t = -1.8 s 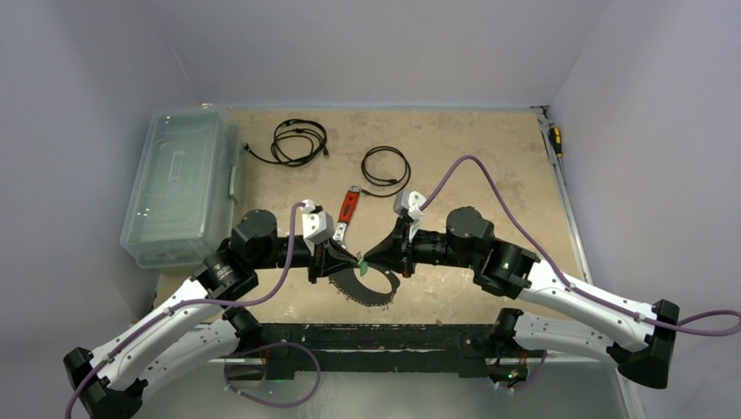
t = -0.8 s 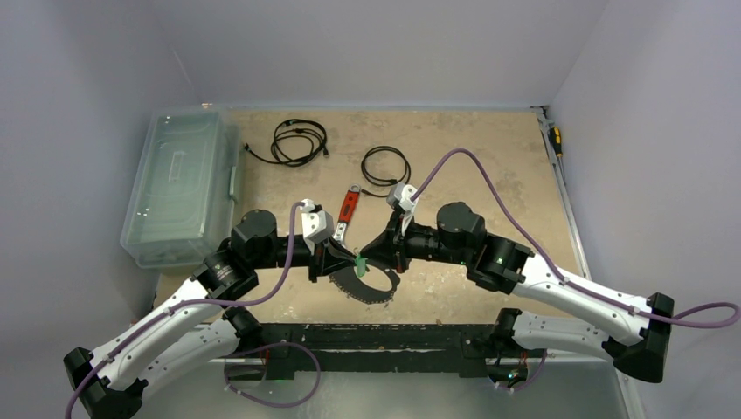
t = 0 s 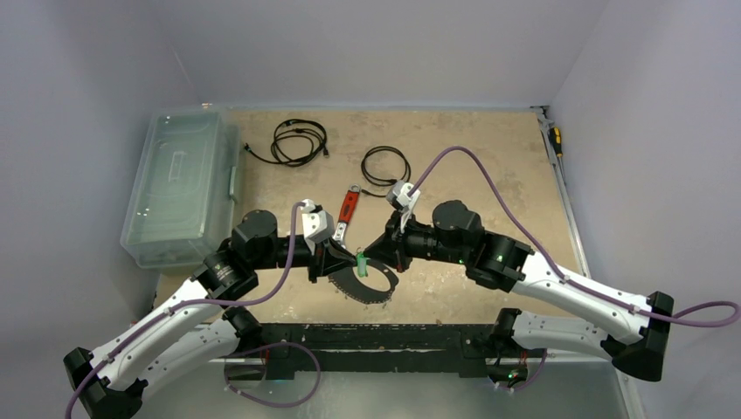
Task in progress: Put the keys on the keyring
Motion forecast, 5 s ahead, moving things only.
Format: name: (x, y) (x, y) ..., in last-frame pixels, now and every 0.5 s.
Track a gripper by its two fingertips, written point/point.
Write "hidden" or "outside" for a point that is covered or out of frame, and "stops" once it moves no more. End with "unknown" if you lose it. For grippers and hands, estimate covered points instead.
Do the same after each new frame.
key with green tag: (361, 263) (362, 263) (363, 263) (361, 267) (440, 321) stops
robot's right gripper: (365, 250)/(365, 250) (365, 250)/(365, 250) (366, 252)/(368, 249) (369, 260)/(376, 247) (378, 258)/(388, 242) (408, 243)/(431, 241) (407, 273)/(423, 271) (390, 252)/(403, 238) (419, 238)/(438, 239) (389, 256)/(397, 238) (362, 268)/(363, 251)

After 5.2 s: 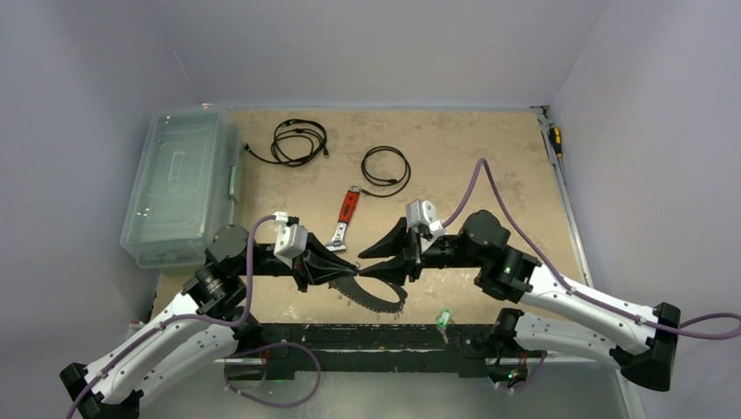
large flat metal keyring: (369, 291) (369, 291) (368, 291) (366, 290) (359, 276) (367, 262) (372, 265) (375, 272) (366, 276) (362, 279) (372, 283)
robot's left gripper: (357, 269)/(357, 270) (357, 269)/(357, 270) (357, 269)/(357, 271) (357, 270)/(357, 272) (354, 251)/(354, 280) (337, 235)/(342, 261) (353, 239)/(356, 255) (358, 254)/(356, 273) (352, 245)/(354, 269) (339, 236)/(345, 266) (357, 235)/(359, 276)
robot's right gripper: (359, 271)/(358, 256) (355, 264)/(354, 256) (354, 264)/(354, 260) (352, 265)/(352, 265) (354, 265)/(354, 265) (358, 246)/(358, 246) (367, 237)/(367, 237) (358, 254)/(358, 254) (355, 255)/(355, 255) (360, 257)/(360, 257) (365, 263)/(365, 263)

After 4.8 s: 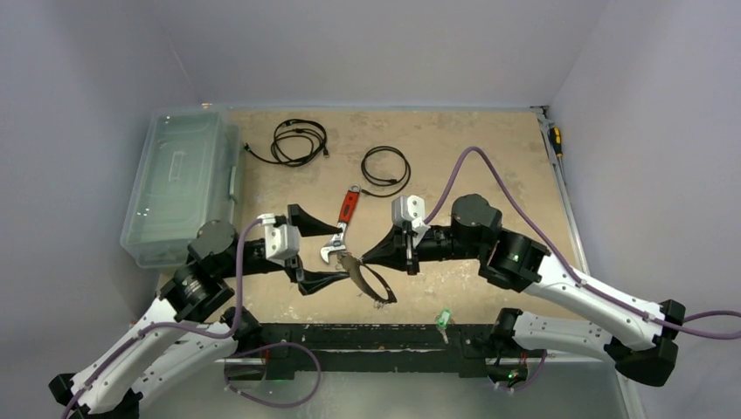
large flat metal keyring: (367, 279) (377, 288) (376, 284) (374, 290) (371, 296) (369, 299) (366, 297) stops
robot's left gripper: (345, 231)/(350, 272) (362, 248)/(361, 279) (362, 257)/(360, 276) (362, 266)/(361, 273) (359, 278)/(358, 281) (358, 284)/(358, 286) (360, 267)/(356, 291) (359, 257)/(357, 285) (366, 263)/(364, 277) (364, 271)/(364, 272) (357, 268)/(357, 270)
robot's right gripper: (362, 258)/(362, 258) (370, 269)/(370, 269) (371, 267)/(371, 267) (366, 266)/(366, 266) (365, 269)/(365, 269) (365, 274)/(365, 274) (363, 271)/(363, 271) (362, 270)/(362, 270) (360, 268)/(360, 268) (357, 266)/(357, 260) (373, 263)/(375, 239)

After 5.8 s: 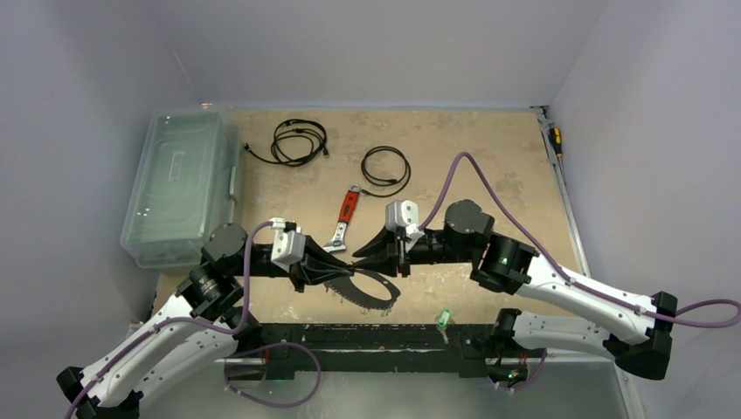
large flat metal keyring: (364, 288) (363, 286) (361, 271) (364, 270) (374, 269) (377, 270) (367, 277) (360, 283) (354, 288) stops
robot's left gripper: (355, 269)/(355, 271) (353, 268)/(353, 270) (347, 246)/(350, 274) (353, 236)/(355, 252) (360, 249)/(361, 256) (362, 254)/(362, 256) (353, 259)/(353, 260) (344, 263)/(344, 265) stops
robot's right gripper: (352, 263)/(352, 256) (348, 262)/(348, 262) (352, 245)/(352, 245) (358, 250)/(358, 250) (360, 250)/(360, 250) (361, 252)/(361, 250) (374, 247)/(376, 233) (356, 266)/(356, 254) (346, 269)/(344, 257) stops

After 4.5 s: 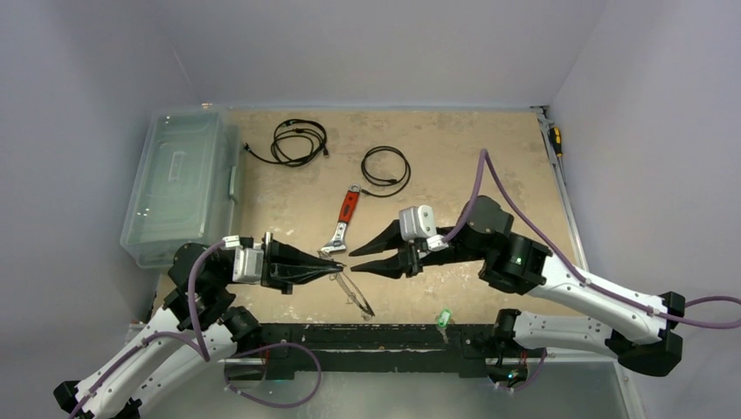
large flat metal keyring: (352, 291) (352, 289) (350, 288) (346, 285) (341, 281) (344, 274) (353, 273) (356, 276) (358, 281) (357, 281) (353, 278)
robot's left gripper: (343, 264)/(343, 266) (343, 264)/(343, 266) (342, 264)/(342, 265) (342, 261)/(342, 263) (341, 244)/(343, 268) (327, 219)/(339, 262) (349, 234)/(353, 254) (359, 245)/(360, 255) (361, 254)/(361, 256) (358, 261)/(358, 263) (354, 257)/(354, 258)
robot's right gripper: (350, 267)/(349, 255) (346, 265)/(345, 254) (343, 265)/(342, 257) (342, 262)/(342, 262) (342, 264)/(342, 264) (349, 244)/(349, 244) (364, 245)/(364, 245) (362, 253)/(362, 253) (364, 256)/(364, 256) (361, 263)/(361, 262) (371, 266)/(372, 247)

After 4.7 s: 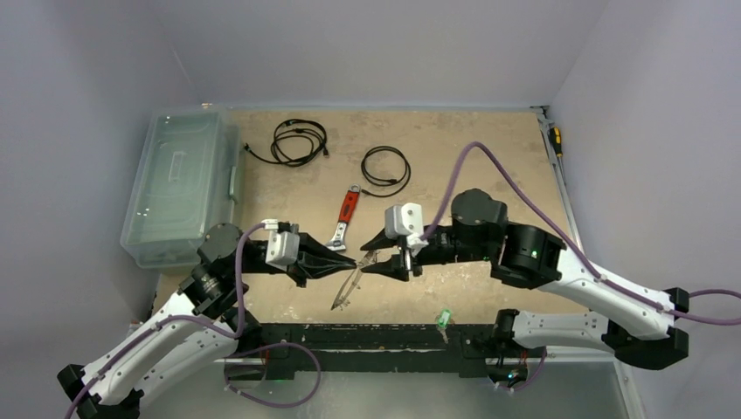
large flat metal keyring: (353, 280) (352, 276) (351, 277) (342, 276) (341, 275) (345, 275) (354, 275) (356, 276) (360, 279) (358, 276) (367, 274)
robot's left gripper: (357, 262)/(357, 263) (351, 253)/(351, 255) (345, 252)/(345, 253) (343, 251)/(343, 252) (342, 250)/(342, 251) (340, 230)/(342, 250) (343, 230)/(346, 248) (351, 239)/(352, 253) (351, 243)/(352, 258) (358, 251)/(358, 259) (361, 259)/(361, 260)
robot's right gripper: (361, 267)/(361, 248) (368, 266)/(369, 248) (356, 259)/(357, 245) (344, 256)/(344, 250) (342, 255)/(342, 255) (344, 253)/(344, 253) (351, 254)/(351, 254) (359, 259)/(359, 259) (360, 259)/(360, 259) (359, 256)/(359, 256) (361, 261)/(364, 245)

